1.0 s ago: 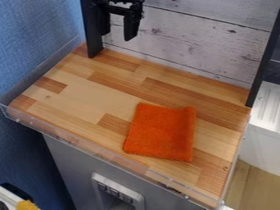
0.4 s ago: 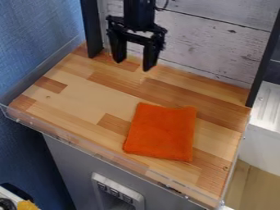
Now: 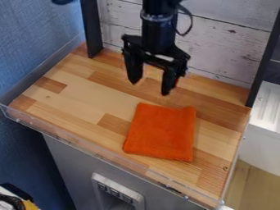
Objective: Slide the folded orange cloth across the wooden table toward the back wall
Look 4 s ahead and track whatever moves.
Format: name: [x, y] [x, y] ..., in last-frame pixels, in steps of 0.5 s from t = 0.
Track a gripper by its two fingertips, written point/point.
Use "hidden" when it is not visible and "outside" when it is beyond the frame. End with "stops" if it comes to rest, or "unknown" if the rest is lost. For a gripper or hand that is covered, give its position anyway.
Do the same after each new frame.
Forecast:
folded orange cloth: [161, 132] [161, 132] [161, 132] [162, 132] [162, 131] [166, 126] [167, 121] [167, 115] [168, 109]
black robot gripper: [134, 84]/[164, 95] [145, 98]/[165, 106] [155, 113]/[165, 116] [158, 126]/[163, 127] [160, 132]/[165, 134] [163, 129]/[168, 131] [163, 123]/[170, 124] [163, 116]/[172, 118] [162, 109]/[174, 112]

